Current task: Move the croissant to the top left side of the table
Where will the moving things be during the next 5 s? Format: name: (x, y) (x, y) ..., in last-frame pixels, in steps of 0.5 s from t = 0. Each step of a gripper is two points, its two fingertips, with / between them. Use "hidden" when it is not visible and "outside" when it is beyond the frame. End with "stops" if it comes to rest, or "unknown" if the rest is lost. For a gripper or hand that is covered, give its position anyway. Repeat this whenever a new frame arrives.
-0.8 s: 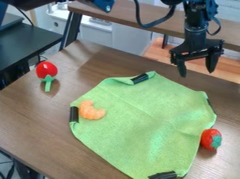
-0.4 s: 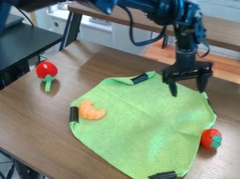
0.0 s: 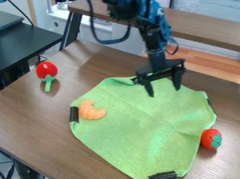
orange toy croissant: (91, 111) (91, 111) (91, 111) (91, 111) (93, 110) (96, 109) (96, 109) (97, 109) (97, 110) (97, 110) (96, 96)
black robot gripper: (152, 97)/(177, 90) (121, 101)/(146, 92) (94, 98)/(120, 89) (83, 107)/(108, 99) (79, 113)/(100, 105) (86, 112)/(100, 107) (91, 111)/(101, 107) (89, 113)/(102, 108) (88, 116)/(103, 109) (86, 118)/(104, 110) (85, 105)/(103, 95)

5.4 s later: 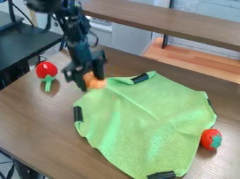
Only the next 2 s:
orange toy croissant: (94, 81) (95, 71) (95, 67) (93, 72) (92, 76)
black robot gripper: (85, 92)/(101, 80) (87, 80)/(100, 69) (87, 74)/(99, 63) (86, 74)/(100, 64) (86, 75)/(100, 64)

